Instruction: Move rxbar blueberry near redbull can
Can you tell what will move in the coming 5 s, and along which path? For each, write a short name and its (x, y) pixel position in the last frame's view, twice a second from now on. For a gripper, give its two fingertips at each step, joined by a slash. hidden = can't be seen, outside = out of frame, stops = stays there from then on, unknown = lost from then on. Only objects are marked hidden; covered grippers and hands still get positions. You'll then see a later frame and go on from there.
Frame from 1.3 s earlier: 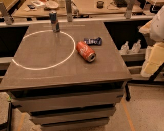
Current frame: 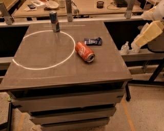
red coke can: (85, 52) (84, 52) (84, 52) (85, 52) (86, 51) (87, 51) (88, 51) (89, 50) (88, 50) (87, 51) (86, 51)
robot gripper: (135, 50)/(142, 16) (124, 41)/(132, 17) (119, 39)/(127, 19) (115, 42)/(124, 22) (110, 48)/(118, 29) (106, 52)/(113, 33) (105, 52)/(109, 32) (103, 51)/(106, 31) (102, 50)/(104, 31) (101, 48)/(103, 31) (99, 48)/(100, 32)

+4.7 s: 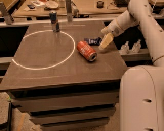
blue rxbar blueberry bar: (93, 42) (93, 42) (93, 41) (93, 41) (93, 40) (92, 34) (91, 27) (85, 30) (79, 32) (75, 29) (70, 27)
robot gripper: (100, 48)/(102, 31) (98, 48)/(99, 32) (96, 46)/(97, 34) (95, 44)/(95, 35) (94, 42)/(94, 36) (93, 35)/(94, 30) (92, 29)/(94, 24) (86, 32)/(88, 27) (80, 34)/(83, 29) (76, 31)/(79, 27) (71, 29)/(74, 25)

